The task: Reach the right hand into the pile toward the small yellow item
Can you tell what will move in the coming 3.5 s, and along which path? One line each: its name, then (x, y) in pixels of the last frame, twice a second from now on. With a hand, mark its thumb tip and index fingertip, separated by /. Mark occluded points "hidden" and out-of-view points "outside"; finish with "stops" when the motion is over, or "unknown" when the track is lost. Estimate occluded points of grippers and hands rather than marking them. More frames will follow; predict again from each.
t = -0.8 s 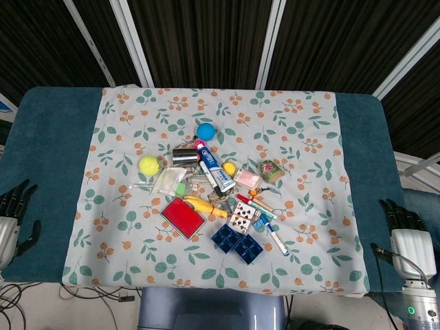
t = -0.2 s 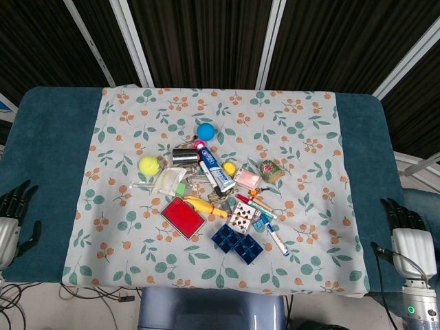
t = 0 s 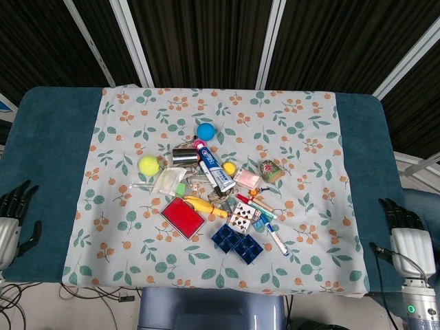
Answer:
right robot hand: (371, 244)/(379, 199) (342, 221)/(346, 175) (293, 194)/(292, 156) (254, 183)/(255, 152) (242, 184)/(243, 155) (235, 187)/(236, 160) (231, 186)/(233, 160) (230, 185)/(231, 164)

